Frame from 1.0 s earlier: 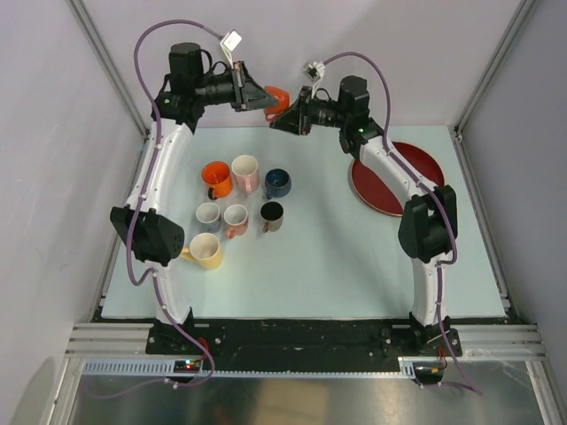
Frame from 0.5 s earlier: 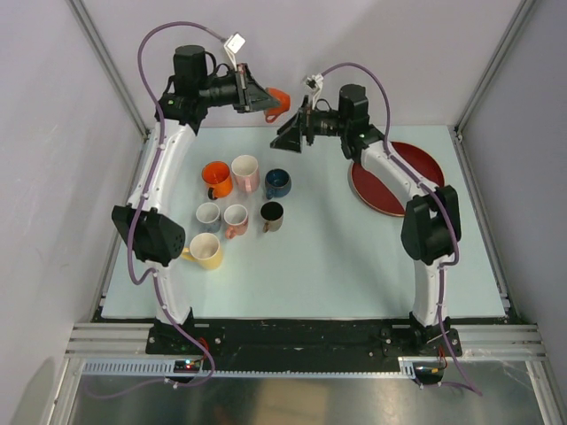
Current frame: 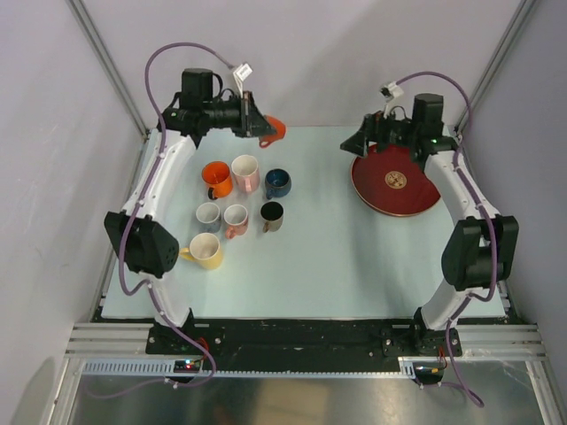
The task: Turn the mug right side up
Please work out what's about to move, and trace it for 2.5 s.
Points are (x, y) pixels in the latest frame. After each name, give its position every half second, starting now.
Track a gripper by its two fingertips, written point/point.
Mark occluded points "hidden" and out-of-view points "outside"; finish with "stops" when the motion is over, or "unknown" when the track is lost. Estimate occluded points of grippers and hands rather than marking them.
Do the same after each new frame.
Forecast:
small red-orange mug: (272, 130) (262, 182) (254, 237) (250, 245) (249, 256) (251, 261)
robot's left gripper: (277, 132)/(277, 132) (268, 186)/(268, 186) (256, 244)/(256, 244) (260, 254)/(260, 254) (258, 262)/(259, 264) (251, 258)/(259, 267)
robot's right gripper: (340, 146)/(357, 137) (360, 164)/(381, 157) (359, 171)/(379, 164) (352, 182)/(370, 173) (351, 184)/(370, 175) (357, 176)/(377, 168)

